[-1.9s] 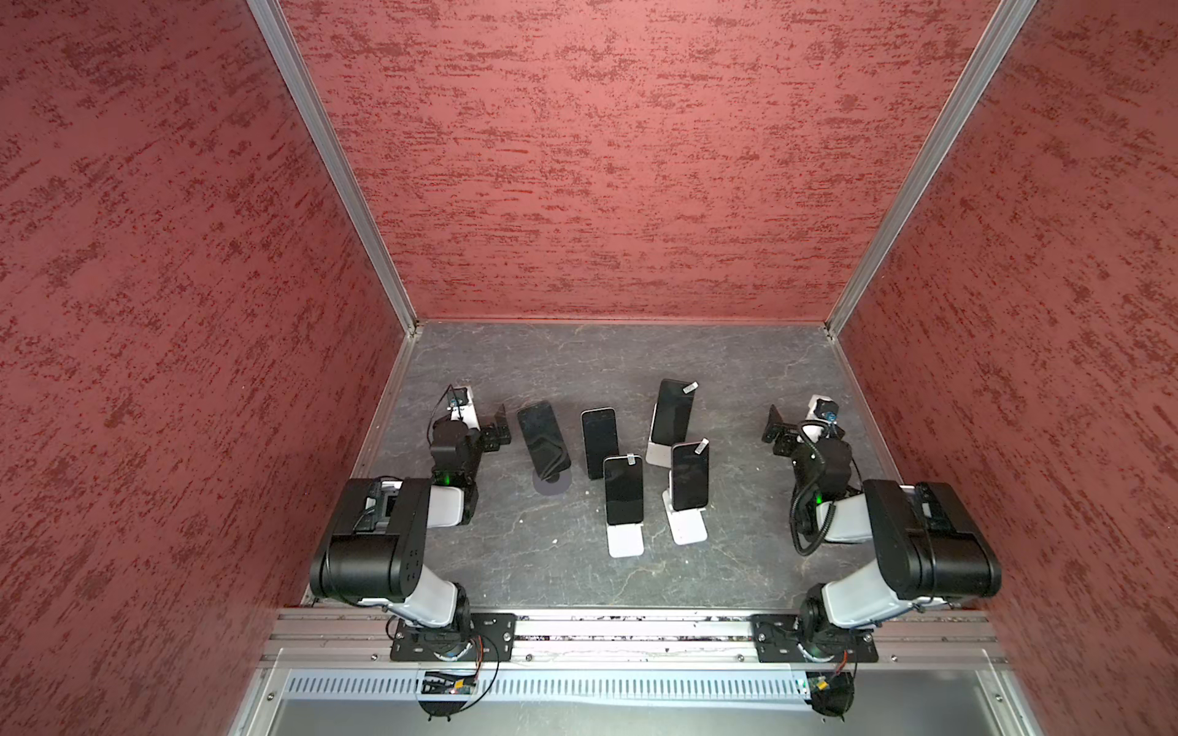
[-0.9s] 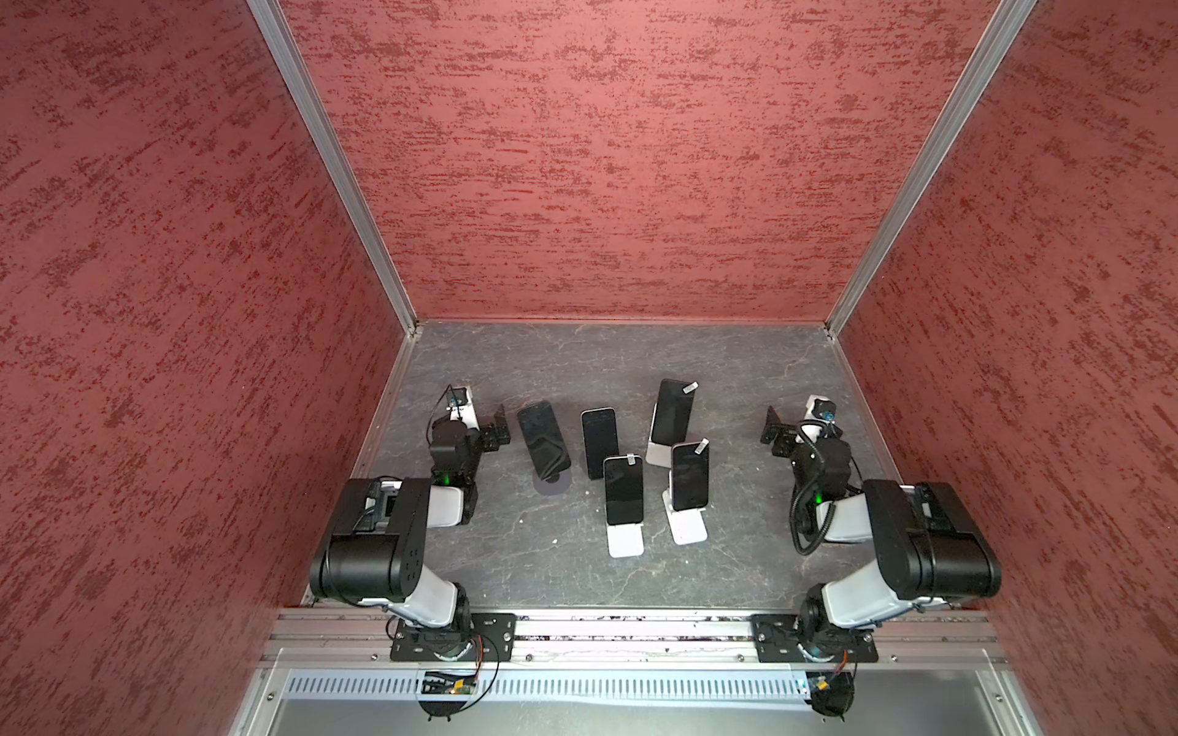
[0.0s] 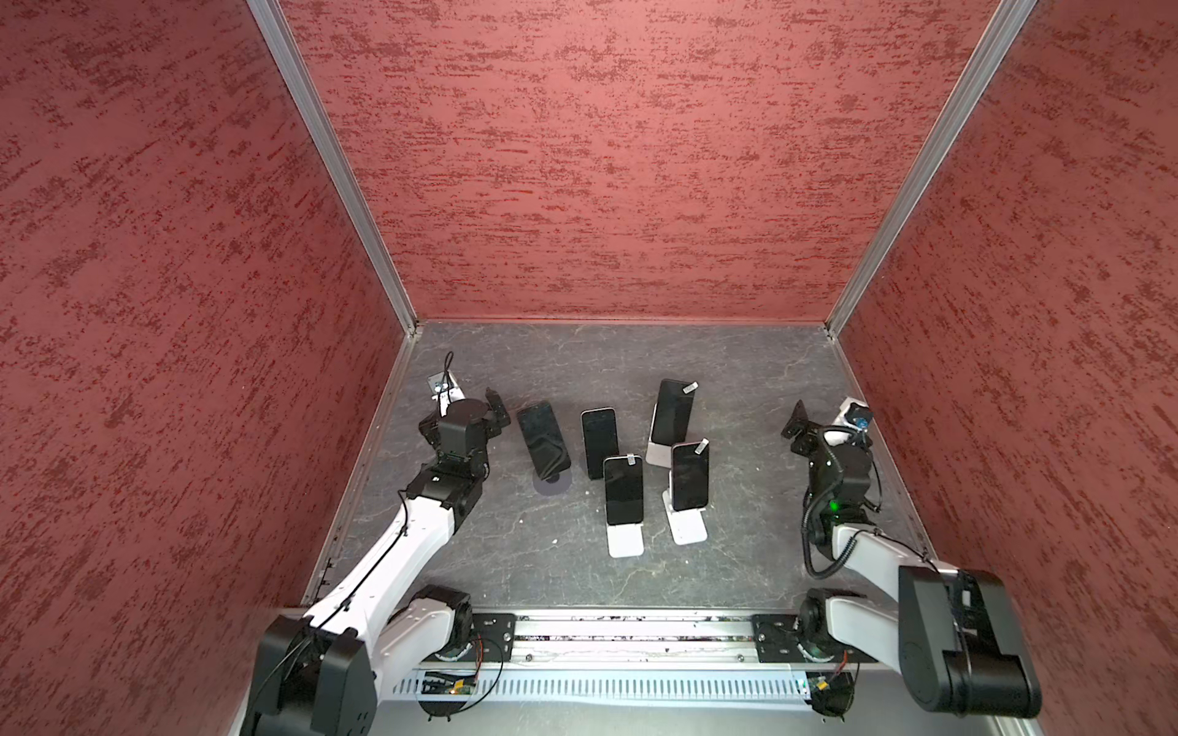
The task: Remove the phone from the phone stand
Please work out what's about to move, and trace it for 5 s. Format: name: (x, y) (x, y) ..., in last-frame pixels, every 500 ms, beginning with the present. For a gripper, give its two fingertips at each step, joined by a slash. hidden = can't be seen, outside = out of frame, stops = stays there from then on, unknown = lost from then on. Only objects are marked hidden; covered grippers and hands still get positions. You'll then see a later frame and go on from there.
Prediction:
left gripper: (490, 388)/(464, 394) (530, 426)/(510, 417) (570, 464)/(555, 441) (595, 480)/(587, 449) (600, 480)/(595, 449) (598, 477)/(593, 444) stops
right gripper: (782, 432)/(799, 401) (770, 445)/(778, 415) (759, 458)/(758, 428) (740, 478)/(729, 445) (703, 500)/(698, 469) (677, 506)/(679, 474) (672, 501)/(677, 470) (672, 495)/(691, 469) (670, 488)/(703, 475) stops

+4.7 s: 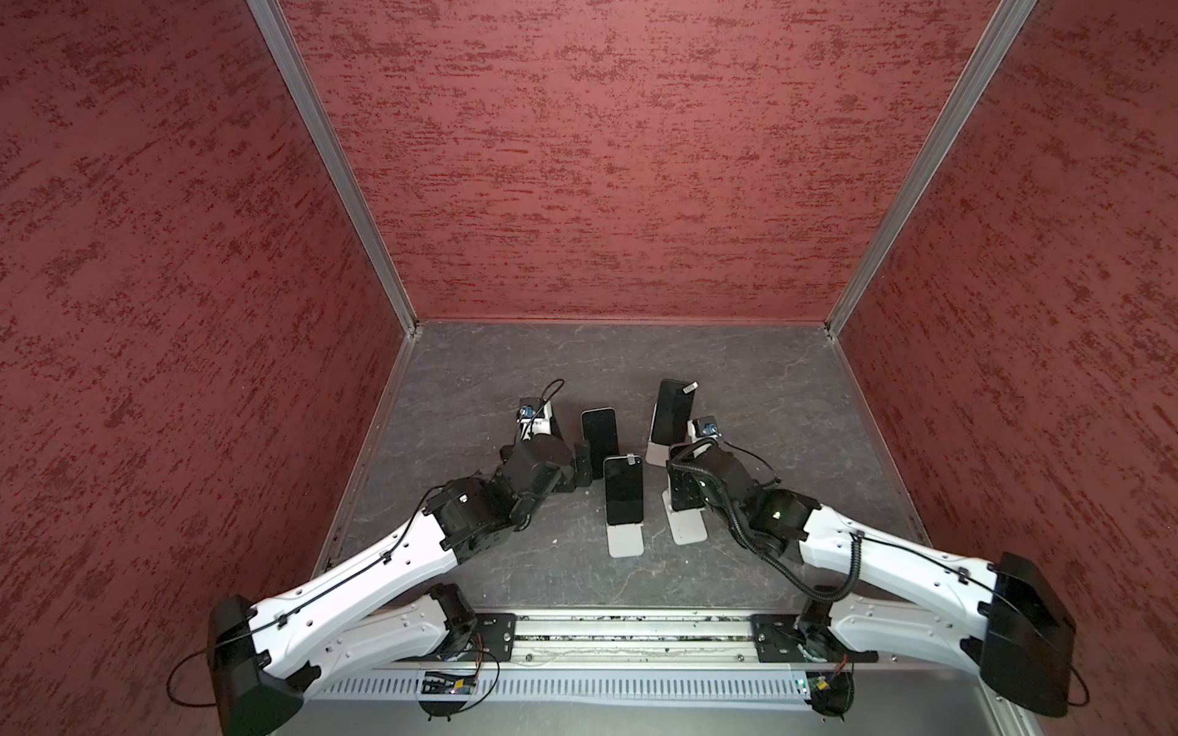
black phone with white sticker: (690, 475) (690, 475) (694, 475) (714, 472) (727, 473) (734, 474) (732, 467) (727, 455) (723, 457) (722, 451) (718, 440)
right gripper: (670, 484)/(709, 478) (672, 484)/(709, 478) (675, 482)/(712, 477) (695, 479)/(732, 475) (709, 478)/(746, 475) (718, 475)/(753, 476) (715, 465)/(750, 467) (710, 449)/(745, 453) (705, 450)/(740, 452) (703, 443)/(738, 445) (700, 432)/(735, 434)

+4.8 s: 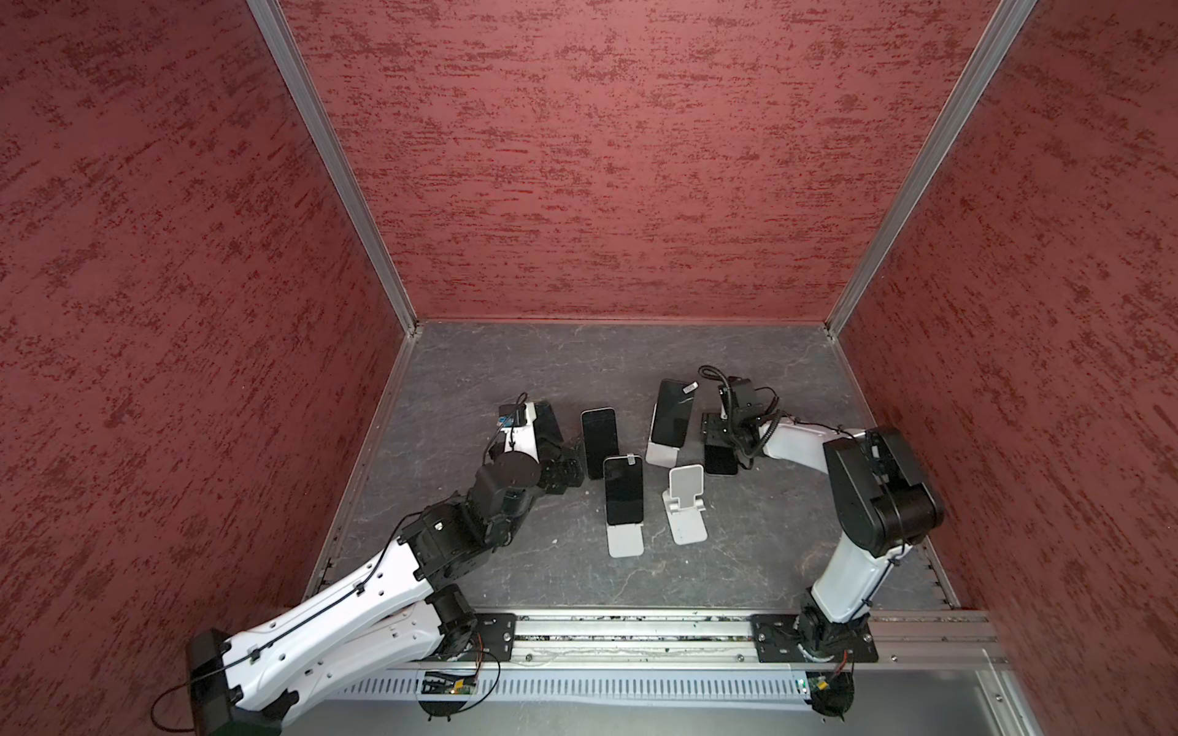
left gripper: (582, 477)/(569, 445) (578, 475)/(563, 443) (578, 475)/(563, 443) (583, 472)/(572, 441) (595, 469)/(588, 438) (610, 477)/(607, 446) stops
right gripper: (701, 436)/(736, 438) (698, 425)/(733, 427) (694, 418)/(731, 420) (693, 415)/(731, 417) (688, 411)/(705, 391) (719, 421)/(726, 394) (721, 454)/(722, 423) (697, 477)/(697, 447) (674, 500)/(672, 471) (665, 493)/(670, 464) (665, 488)/(698, 475)

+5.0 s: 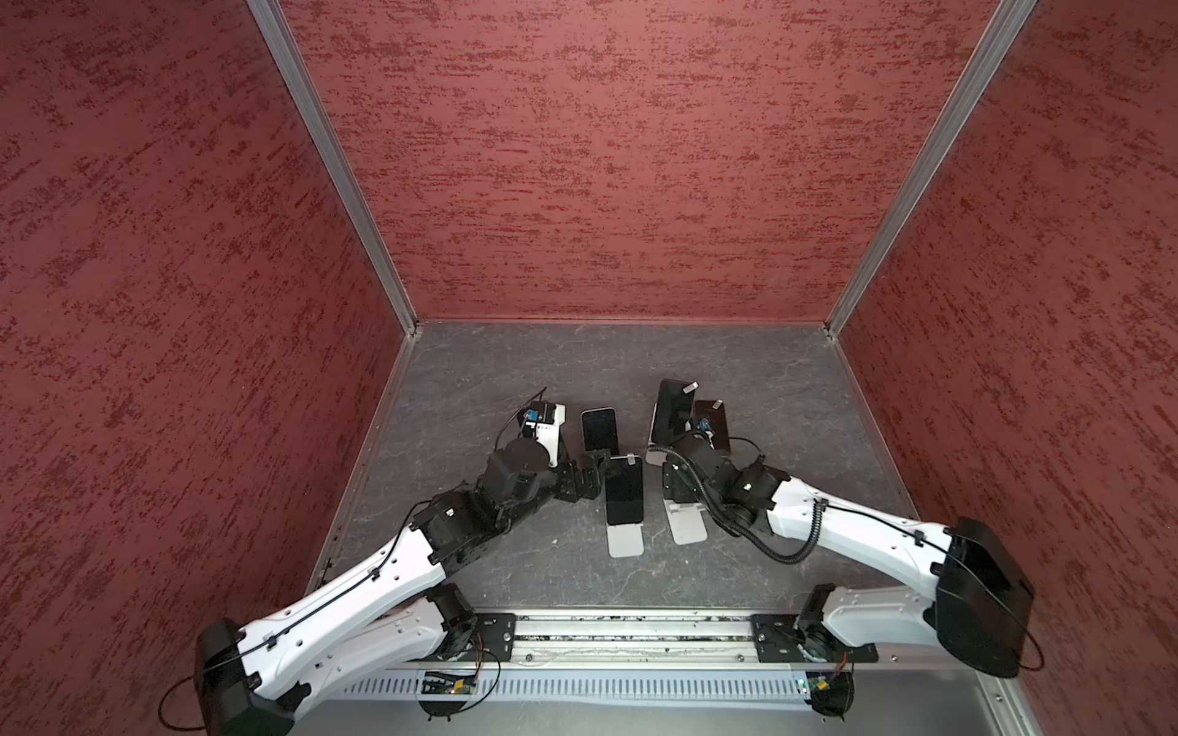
white folding phone stand: (685, 504) (685, 504) (702, 498) (732, 476) (756, 433) (761, 402) (745, 372) (733, 363) stops
right gripper: (665, 488)/(698, 475) (668, 486)/(701, 477) (683, 479)/(717, 471) (712, 459)/(747, 454) (739, 415)/(772, 413) (746, 382)/(777, 381) (732, 354)/(762, 352) (720, 345)/(748, 343) (715, 341)/(744, 339) (712, 341)/(741, 336) (709, 344)/(736, 333)

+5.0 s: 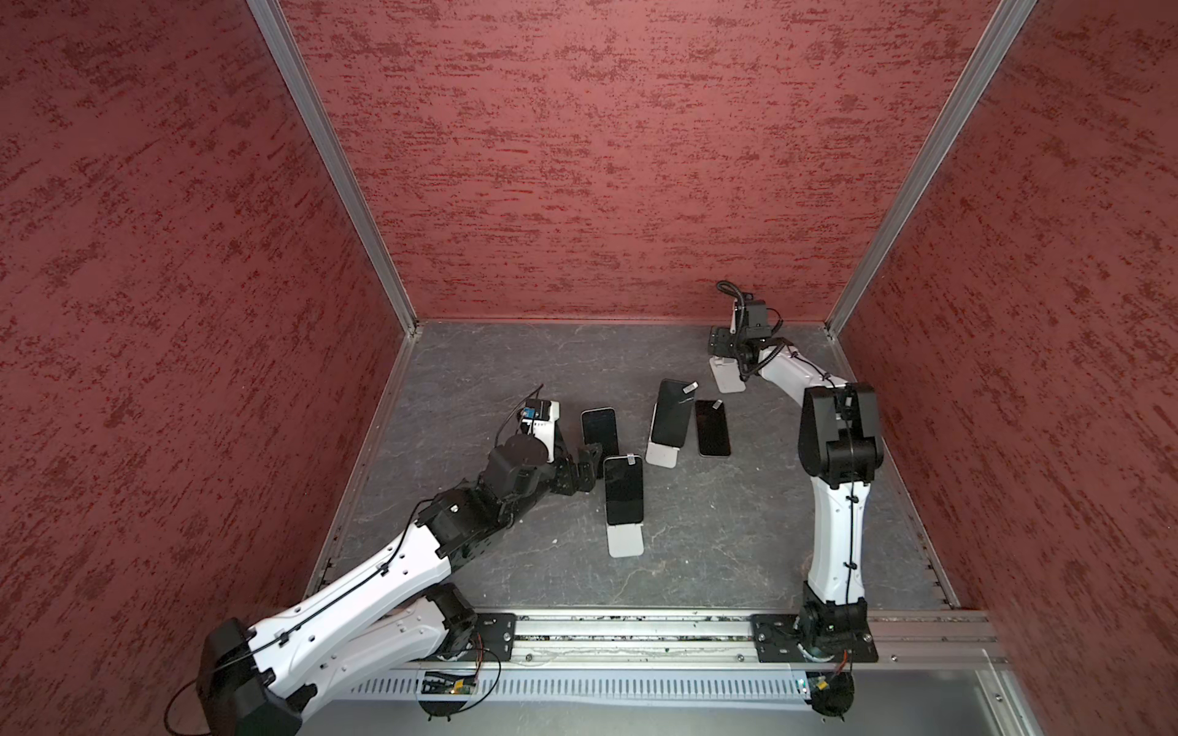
left gripper: (598, 478)/(598, 445) (598, 478)/(598, 445) (600, 482)/(598, 451) (614, 491)/(612, 460) (622, 498)/(617, 468) (633, 511)/(629, 478) (628, 519)/(626, 482) (612, 523)/(611, 485) (591, 523)/(588, 486) (583, 517)/(582, 479) (578, 513)/(578, 475)
right gripper: (709, 344)/(736, 333) (714, 342)/(727, 326) (722, 362)/(727, 339) (724, 382)/(730, 356) (720, 414)/(727, 387) (712, 440)/(718, 411) (701, 459)/(701, 430) (685, 480)/(678, 450) (660, 505)/(649, 473) (628, 517)/(624, 485) (607, 522)/(614, 490)

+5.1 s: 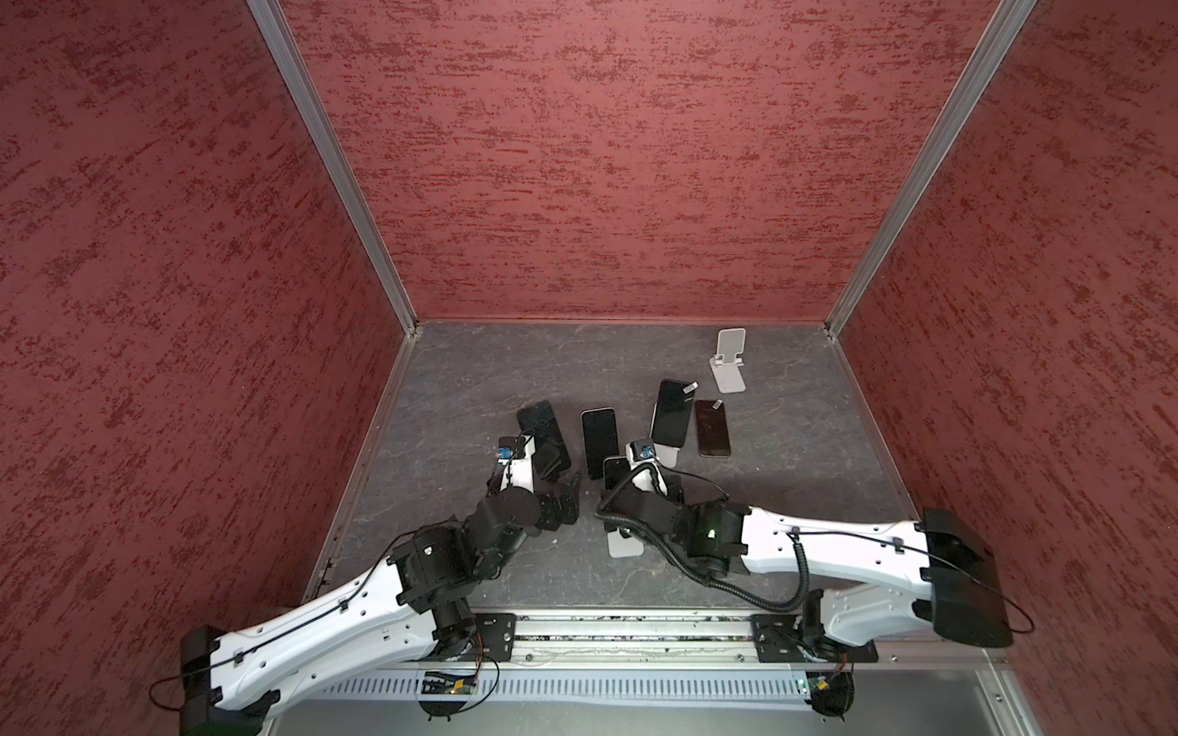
black phone with light rim: (624, 489) (624, 489) (624, 489) (624, 489) (626, 489) (632, 484) (652, 474) (689, 465) (711, 461) (731, 454) (749, 443)
left gripper: (578, 513)/(578, 475) (578, 515)/(578, 477) (578, 515)/(578, 477) (578, 515)/(578, 477) (582, 515)/(582, 477) (589, 517)/(590, 479) (598, 519)/(604, 481) (613, 519)/(621, 482) (621, 521)/(633, 483) stops
right gripper: (606, 521)/(617, 489) (602, 508)/(637, 493) (602, 499)/(644, 493) (604, 497)/(644, 493) (606, 497)/(646, 493) (612, 491)/(653, 488) (632, 482)/(673, 478) (669, 472)/(709, 470) (691, 468)/(730, 466) (712, 461)/(749, 459) (730, 449)/(767, 449)

